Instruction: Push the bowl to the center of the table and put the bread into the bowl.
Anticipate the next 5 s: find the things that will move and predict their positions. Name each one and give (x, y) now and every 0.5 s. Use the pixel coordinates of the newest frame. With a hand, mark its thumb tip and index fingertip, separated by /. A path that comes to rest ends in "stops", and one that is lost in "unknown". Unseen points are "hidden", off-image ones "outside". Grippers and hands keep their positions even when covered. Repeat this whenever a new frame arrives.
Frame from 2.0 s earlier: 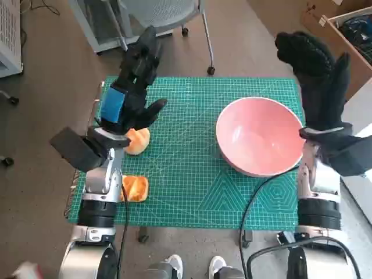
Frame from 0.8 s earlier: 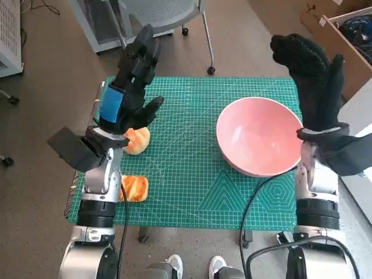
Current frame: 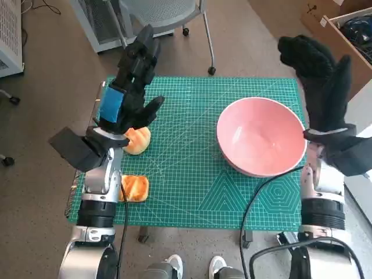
pink bowl: (260, 137) (260, 137) (260, 137) (260, 137) (258, 136) (247, 135) (228, 136) (217, 137) (213, 137) stops
hand on the left: (163, 98)/(149, 26) (161, 98)/(148, 26) (161, 98)/(147, 26) (159, 98)/(145, 27) (157, 98)/(142, 28) (152, 100)/(138, 32) (146, 102)/(131, 34) (141, 105)/(125, 37) (138, 105)/(121, 39) (138, 106)/(120, 40) (138, 112)/(122, 44)
hand on the right: (347, 57)/(282, 41) (366, 63)/(310, 48) (371, 83)/(335, 69) (361, 91)/(326, 84) (345, 98)/(313, 98) (309, 102)/(283, 103) (288, 96)/(263, 99) (277, 88)/(252, 90) (285, 78)/(258, 80) (319, 62)/(278, 58) (351, 52)/(293, 35)

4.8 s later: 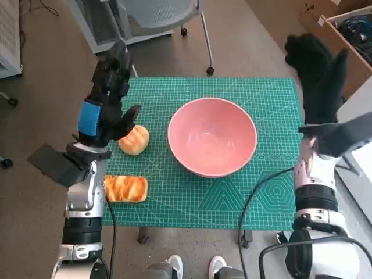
long bread roll: (123, 188) (123, 188) (123, 188) (123, 188) (123, 188) (123, 188) (123, 188) (123, 187) (122, 186) (122, 184) (134, 163)
hand on the left: (139, 107)/(121, 41) (136, 120)/(124, 48) (128, 146)/(122, 78) (119, 176)/(119, 114) (116, 207)/(131, 150) (118, 219)/(137, 165) (119, 217)/(140, 169) (121, 212)/(141, 170) (123, 207)/(141, 170) (125, 202)/(142, 171) (137, 180)/(156, 147)
hand on the right: (345, 50)/(292, 38) (359, 55)/(293, 31) (354, 58)/(287, 33) (344, 60)/(280, 38) (340, 59)/(277, 38) (337, 58)/(275, 40) (336, 57)/(274, 40) (335, 57)/(274, 41) (335, 58)/(273, 41) stops

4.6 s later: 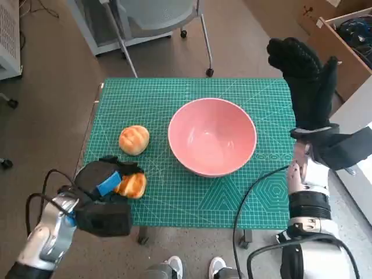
long bread roll: (121, 184) (137, 158) (152, 132) (173, 122) (197, 123) (212, 132) (211, 143) (203, 148) (218, 141) (222, 139) (221, 139)
hand on the left: (126, 201)/(142, 171) (140, 175)/(159, 142) (154, 149)/(175, 112) (173, 139)/(196, 103) (195, 139)/(220, 107) (207, 142)/(234, 108) (206, 142)/(230, 96) (189, 135)/(208, 79) (156, 127)/(165, 65) (149, 132)/(155, 72) (148, 139)/(154, 84)
hand on the right: (334, 58)/(273, 42) (332, 59)/(272, 44) (331, 60)/(272, 45) (336, 63)/(276, 47) (344, 68)/(283, 48) (350, 71)/(288, 49) (346, 71)/(287, 51) (343, 71)/(285, 52) (341, 71)/(283, 53) (337, 68)/(280, 52) (336, 66)/(279, 51)

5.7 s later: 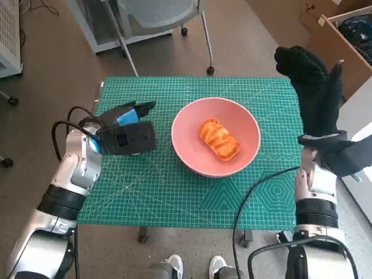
round bread bun: (135, 139) (135, 139) (137, 137) (138, 134) (140, 125) (160, 110) (186, 100) (212, 119) (214, 123) (226, 129) (235, 135)
hand on the left: (145, 146)/(155, 103) (143, 151)/(145, 110) (138, 154)/(144, 118) (139, 151)/(146, 119) (141, 142)/(150, 111) (156, 126)/(172, 94) (177, 117)/(200, 84) (204, 135)/(228, 105) (205, 136)/(225, 103) (206, 129)/(219, 85) (204, 116)/(207, 60)

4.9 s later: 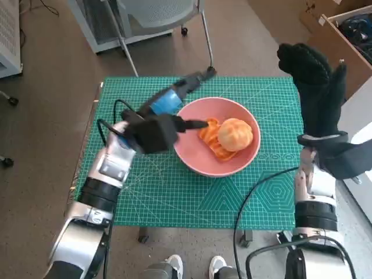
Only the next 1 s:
hand on the left: (207, 124)/(214, 71) (191, 85)/(181, 18) (172, 79)/(154, 6)
hand on the right: (343, 65)/(283, 47) (342, 60)/(280, 41) (342, 53)/(278, 34)

